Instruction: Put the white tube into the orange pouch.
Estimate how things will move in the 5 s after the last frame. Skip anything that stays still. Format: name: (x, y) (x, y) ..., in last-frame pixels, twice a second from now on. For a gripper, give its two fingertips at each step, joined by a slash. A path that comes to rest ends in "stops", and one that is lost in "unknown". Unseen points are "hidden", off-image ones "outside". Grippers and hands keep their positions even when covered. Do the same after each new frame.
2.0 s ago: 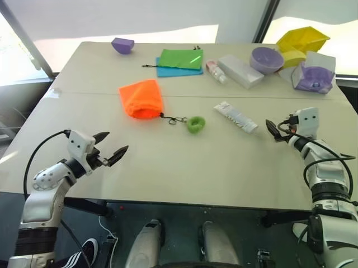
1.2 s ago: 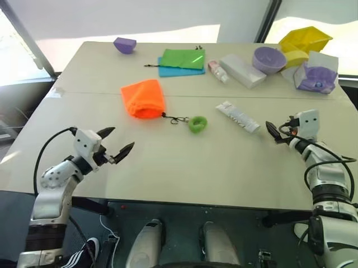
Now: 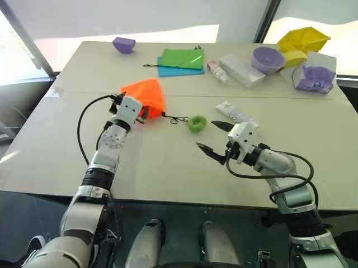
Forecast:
orange drawstring pouch: (143, 99) (142, 100) (141, 106) (140, 116) (140, 117) (139, 119) (139, 119) (140, 119) (140, 117) (139, 116) (136, 116)
white tube: (237, 117) (237, 117) (237, 117) (237, 117) (237, 117) (237, 117) (237, 117) (229, 121) (175, 153) (162, 140) (154, 133)
green fuzzy ring: (197, 124) (197, 124) (197, 124) (197, 124) (195, 123) (192, 122) (192, 122) (192, 122) (192, 121) (191, 120) (187, 120)
left gripper: (126, 92)/(148, 107) (133, 109)/(137, 111) (135, 119)/(137, 120) (139, 130)/(142, 132) (139, 133)/(142, 135) (135, 137)/(138, 140) (135, 136)/(138, 140) (138, 135)/(142, 139) stops
right gripper: (196, 142)/(211, 122) (196, 142)/(211, 121) (197, 141)/(212, 121) (200, 140)/(215, 120) (222, 131)/(238, 114) (235, 127)/(255, 116) (238, 128)/(256, 121) (234, 132)/(246, 125) (185, 163)/(194, 151) (168, 151)/(178, 140) (161, 143)/(169, 134)

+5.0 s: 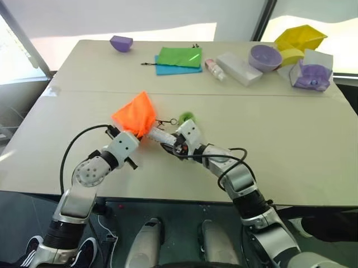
white tube: (154, 133) (153, 133) (156, 129) (164, 130) (158, 136) (158, 134) (152, 139) (152, 136) (150, 134) (150, 127) (148, 133)
green fuzzy ring: (187, 120) (182, 121) (181, 121) (181, 121) (181, 121) (181, 121) (181, 121) (180, 121) (178, 121) stops
left gripper: (138, 134)/(142, 137) (139, 133)/(143, 136) (138, 129)/(142, 131) (130, 127)/(134, 129) (130, 128)/(133, 130) (131, 128)/(134, 130) (127, 127)/(130, 129) (128, 124)/(130, 125) (138, 125)/(139, 127) (140, 122)/(142, 124) (140, 121)/(142, 122)
right gripper: (161, 143)/(169, 134) (159, 142)/(169, 133) (161, 137)/(172, 129) (171, 139)/(182, 130) (167, 145)/(177, 135) (163, 143)/(174, 133) (159, 148)/(168, 136) (156, 145)/(166, 134) (154, 143)/(164, 132) (157, 128)/(168, 119) (156, 142)/(164, 131)

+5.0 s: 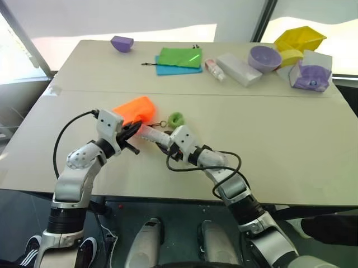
orange drawstring pouch: (131, 114) (131, 117) (133, 116) (133, 117) (135, 118) (131, 119) (135, 120) (130, 121) (127, 120) stops
white tube: (148, 133) (148, 137) (157, 130) (149, 131) (156, 129) (149, 134) (158, 124) (169, 143) (155, 143) (140, 145) (150, 123)
green fuzzy ring: (176, 120) (172, 120) (171, 121) (168, 121) (166, 122) stops
left gripper: (140, 121)/(142, 122) (141, 122)/(143, 123) (143, 125)/(145, 126) (146, 123)/(148, 125) (146, 125)/(148, 126) (147, 125)/(148, 127) (147, 126)/(148, 128) (133, 125)/(134, 126) (122, 121)/(123, 123) (114, 117)/(115, 119) (120, 119)/(121, 121)
right gripper: (156, 142)/(164, 131) (156, 146)/(165, 135) (162, 138)/(172, 129) (151, 140)/(163, 131) (160, 139)/(171, 130) (152, 142)/(164, 132) (161, 133)/(172, 123) (180, 153)/(187, 140) (166, 154)/(173, 140) (152, 156)/(159, 142) (154, 133)/(164, 121)

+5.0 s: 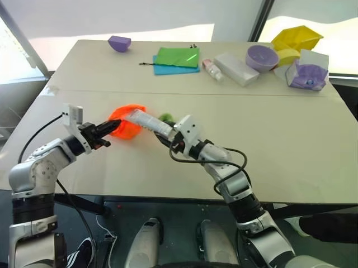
orange drawstring pouch: (126, 121) (130, 119) (137, 123) (138, 125) (139, 131) (135, 132) (136, 133) (134, 132) (135, 132) (141, 132) (142, 132)
white tube: (150, 123) (148, 129) (150, 124) (145, 135) (138, 140) (134, 142) (135, 142) (135, 139) (136, 138) (144, 137) (143, 133)
left gripper: (120, 119)/(121, 121) (136, 107)/(136, 109) (152, 119)/(152, 121) (159, 126)/(159, 128) (161, 132)/(161, 134) (159, 133)/(160, 136) (154, 135)/(155, 137) (131, 128)/(132, 130) (134, 125)/(136, 127) (158, 131)/(159, 133) (151, 140)/(152, 142)
right gripper: (154, 133)/(164, 121) (153, 139)/(163, 129) (154, 131)/(165, 120) (152, 142)/(162, 132) (148, 150)/(157, 136) (144, 155)/(154, 136) (151, 158)/(162, 133) (162, 144)/(175, 122) (160, 139)/(173, 118) (166, 133)/(178, 112) (169, 121)/(185, 106)

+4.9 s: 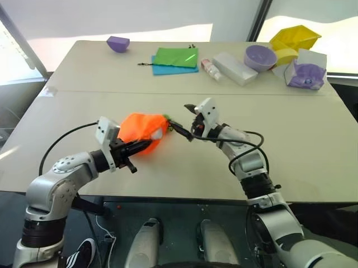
orange drawstring pouch: (142, 132) (143, 133) (140, 135) (140, 135) (140, 135) (140, 135) (142, 135) (143, 136) (145, 139) (150, 141) (152, 143)
white tube: (143, 133) (143, 134) (142, 136) (142, 138) (142, 138) (142, 138) (142, 138) (143, 138) (144, 140) (147, 145) (148, 147)
green fuzzy ring: (165, 123) (169, 124) (172, 126) (167, 126) (167, 125) (171, 123) (187, 119) (202, 116) (220, 134) (207, 149) (209, 138)
left gripper: (152, 140)/(152, 142) (151, 141)/(152, 143) (149, 145)/(150, 147) (151, 144)/(152, 146) (151, 144)/(152, 146) (152, 144)/(153, 147) (153, 146)/(153, 148) (153, 147)/(154, 149) (154, 154)/(155, 156) (147, 150)/(153, 159) (147, 147)/(152, 161)
right gripper: (168, 121)/(184, 106) (175, 125)/(189, 107) (192, 143)/(200, 123) (169, 113)/(183, 98) (160, 127)/(169, 117) (167, 130)/(172, 123) (179, 128)/(183, 123) (191, 125)/(194, 122) (208, 145)/(210, 142) (197, 159)/(200, 156) (199, 147)/(201, 145)

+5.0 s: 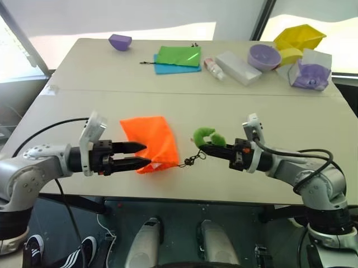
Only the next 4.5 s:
green fuzzy ring: (209, 138) (215, 113) (214, 106) (213, 106) (211, 107) (210, 107) (210, 107) (222, 94) (235, 84) (234, 94)
left gripper: (147, 147)/(152, 161) (181, 128)/(193, 142) (178, 123)/(196, 134) (190, 130)/(205, 140) (192, 131)/(207, 141) (195, 134)/(205, 141) (197, 137)/(202, 141) (187, 145)/(191, 149) (168, 147)/(171, 154) (169, 147)/(173, 154)
right gripper: (199, 147)/(201, 145) (204, 121)/(206, 118) (204, 113)/(206, 111) (202, 113)/(205, 111) (201, 114)/(204, 112) (200, 115)/(203, 113) (200, 116)/(203, 113) (211, 103)/(214, 100) (224, 92)/(228, 89) (224, 100)/(228, 98)

